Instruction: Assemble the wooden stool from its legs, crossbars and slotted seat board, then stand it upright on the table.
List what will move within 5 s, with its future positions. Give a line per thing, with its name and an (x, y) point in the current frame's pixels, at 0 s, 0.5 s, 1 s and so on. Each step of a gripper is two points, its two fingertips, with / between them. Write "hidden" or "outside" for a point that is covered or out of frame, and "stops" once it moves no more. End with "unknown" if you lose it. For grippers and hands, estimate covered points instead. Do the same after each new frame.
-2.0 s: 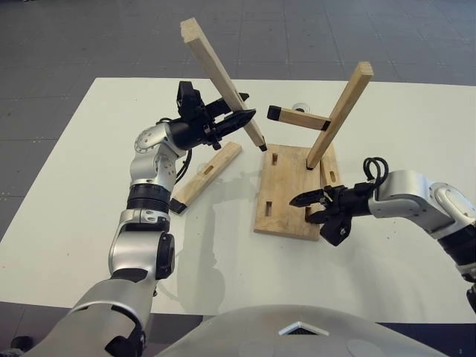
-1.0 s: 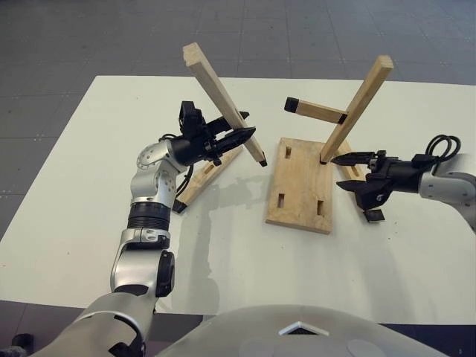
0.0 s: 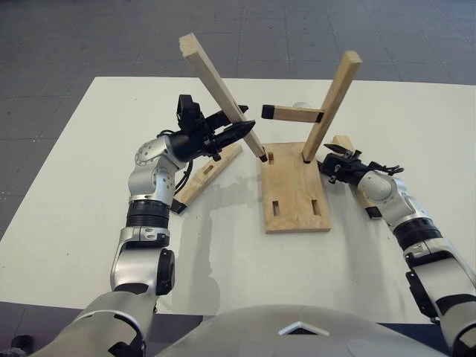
slotted wooden seat board: (293, 187) (283, 193) (280, 193) stops
long wooden leg: (222, 95) (213, 112) (218, 123) (217, 124) (216, 126) (215, 127) (213, 125) (211, 123) (215, 124) stops
long wooden leg: (332, 106) (303, 106) (303, 106) (302, 106) (301, 107) (300, 108) (300, 108) (300, 108) (299, 108) (297, 108) (291, 106)
short wooden crossbar with black ends: (292, 114) (266, 120) (266, 119) (265, 120) (264, 121) (263, 123) (263, 123) (263, 123) (262, 122) (261, 122) (257, 123)
left gripper: (248, 107)/(256, 122) (237, 123)/(242, 139) (238, 129)/(245, 143) (238, 131)/(244, 145) (238, 132)/(244, 147) (238, 134)/(243, 150) (237, 134)/(242, 150) (235, 135)/(240, 150) (237, 135)/(243, 150) (239, 135)/(245, 150) (238, 133)/(243, 146)
right gripper: (316, 161)/(324, 144) (297, 159)/(303, 143) (295, 158)/(303, 142) (296, 160)/(303, 144) (297, 162)/(304, 146) (297, 164)/(305, 148) (298, 166)/(305, 150) stops

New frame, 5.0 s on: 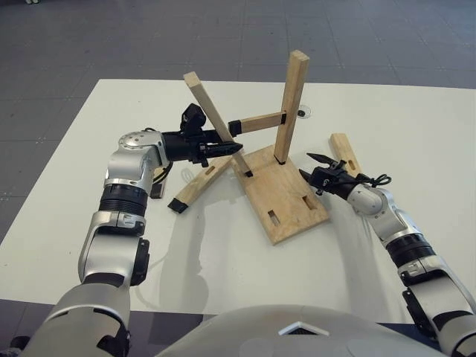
slotted wooden seat board: (278, 193) (277, 190) (277, 188) (277, 186) (280, 182) (280, 182) (277, 181) (279, 179) stops
long wooden leg: (217, 123) (227, 122) (227, 121) (228, 119) (230, 117) (232, 118) (224, 117) stops
long wooden leg: (291, 106) (303, 109) (302, 107) (300, 105) (302, 100) (303, 101) (295, 97) (293, 96) (293, 94) stops
short wooden crossbar with black ends: (257, 123) (266, 124) (265, 124) (265, 123) (267, 119) (268, 119) (261, 118) (262, 115) stops
left gripper: (238, 133)/(243, 146) (244, 133)/(250, 147) (244, 132)/(250, 146) (245, 130)/(251, 144) (247, 127)/(253, 141) (248, 128)/(254, 142) (241, 127)/(248, 141) (244, 128)/(251, 140) (245, 131)/(252, 142) (245, 140)/(251, 154) (229, 149)/(241, 167)
right gripper: (298, 169)/(306, 153) (311, 145)/(325, 128) (282, 130)/(294, 116) (254, 116)/(262, 105) outside (383, 49)/(396, 43) (297, 104)/(304, 93) (320, 115)/(329, 108) (333, 122)/(343, 118) (331, 124)/(341, 120) (312, 150)/(320, 145)

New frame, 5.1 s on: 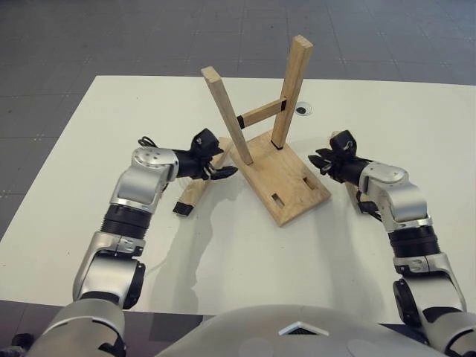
slotted wooden seat board: (278, 176) (280, 177) (269, 184) (269, 186) (278, 185) (280, 184) (280, 184) (280, 184) (280, 185) (282, 187) (283, 188)
long wooden leg: (227, 115) (231, 114) (251, 103) (255, 102) (249, 106) (247, 106) (247, 107) (246, 107) (247, 109) stops
long wooden leg: (292, 91) (295, 92) (321, 113) (327, 116) (324, 108) stops
short wooden crossbar with black ends: (261, 113) (265, 112) (284, 118) stops
long wooden leg: (353, 173) (353, 173) (353, 172) (350, 162) (348, 156) stops
left gripper: (225, 150)/(238, 169) (231, 150)/(242, 170) (234, 147)/(245, 165) (227, 168)/(238, 187) (216, 151)/(234, 171) (239, 29)/(251, 33) (254, 7)/(263, 7) (264, 15)/(272, 17) (267, 46)/(274, 52) (257, 112)/(266, 125) (250, 155)/(262, 174)
right gripper: (308, 156)/(315, 151) (318, 155)/(326, 150) (302, 190)/(309, 183) (307, 173)/(314, 167) (307, 166)/(314, 160) (307, 171)/(315, 166) (307, 172)/(315, 167) (307, 171)/(315, 166) (323, 137)/(332, 133) (363, 51)/(373, 50) (387, 0)/(398, 0)

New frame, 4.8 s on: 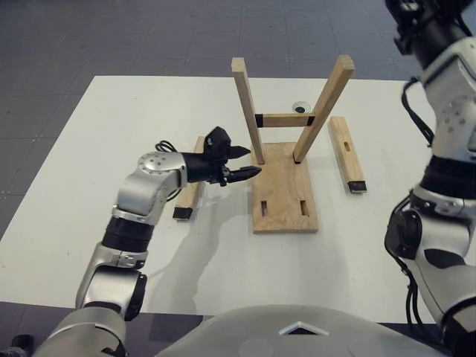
short wooden crossbar with black ends: hidden (159, 175) (159, 175) (159, 175) (159, 175) (159, 175) (159, 175) (153, 167) (161, 168) (164, 177) (163, 184)
left gripper: (251, 151)/(262, 170) (250, 161)/(262, 181) (249, 167)/(263, 187) (243, 165)/(258, 183) (205, 147)/(225, 160) (139, 161)/(173, 163) (140, 183)/(166, 184) (144, 167)/(155, 170) (143, 133)/(159, 140) (145, 145)/(162, 155) (145, 166)/(161, 180)
right gripper: (387, 0)/(398, 0) outside outside (339, 23)/(352, 20) (408, 33)/(424, 32) (350, 163)/(369, 160) (347, 161)/(366, 156) (344, 161)/(361, 157) (313, 162)/(324, 161) (302, 167)/(313, 165) (299, 173)/(310, 170)

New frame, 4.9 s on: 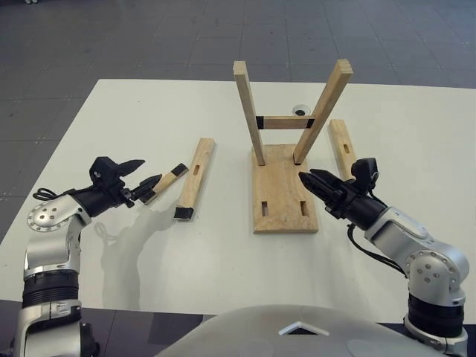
short wooden crossbar with black ends: (164, 184) (163, 184) (164, 184) (195, 171) (226, 158) (251, 147) (252, 146) (259, 152) (341, 153) (374, 125) (366, 122)
left gripper: (145, 161)/(162, 175) (145, 187)/(158, 200) (148, 194)/(154, 201) (177, 183)/(183, 191) (206, 171)/(212, 182) (229, 162)/(236, 174) (230, 162)/(238, 173) (227, 154)/(242, 176) (225, 145)/(244, 165) (223, 158)/(241, 175) (222, 162)/(239, 179)
right gripper: (299, 173)/(310, 170) (297, 176)/(309, 173) (296, 178)/(308, 174) (283, 159)/(293, 156) (270, 140)/(278, 138) (260, 124)/(266, 124) (260, 124)/(267, 124) (265, 131)/(272, 130) (347, 135)/(355, 133) (380, 107)/(389, 107) (371, 104)/(379, 104)

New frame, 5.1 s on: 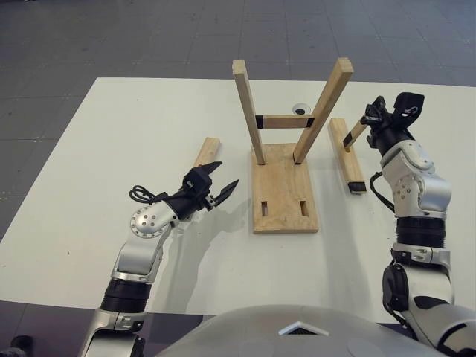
long wooden leg: (347, 156) (348, 156) (346, 168) (345, 178) stops
short wooden crossbar with black ends: (363, 123) (367, 129) (363, 142) (359, 153) (357, 153) (359, 152) (358, 151) stops
left gripper: (222, 162)/(239, 179) (222, 163)/(239, 181) (222, 163)/(240, 181) (223, 164)/(240, 181) (222, 165)/(239, 182) (222, 167)/(239, 184) (219, 169)/(236, 185) (217, 171)/(234, 186) stops
right gripper: (367, 106)/(376, 105) (371, 112)/(380, 112) (367, 126)/(375, 126) (361, 138)/(370, 137) (356, 138)/(366, 135) (356, 143)/(369, 139) (357, 131)/(385, 127) (367, 93)/(399, 94) (377, 75)/(410, 78) (385, 68)/(419, 73) (362, 65)/(393, 73)

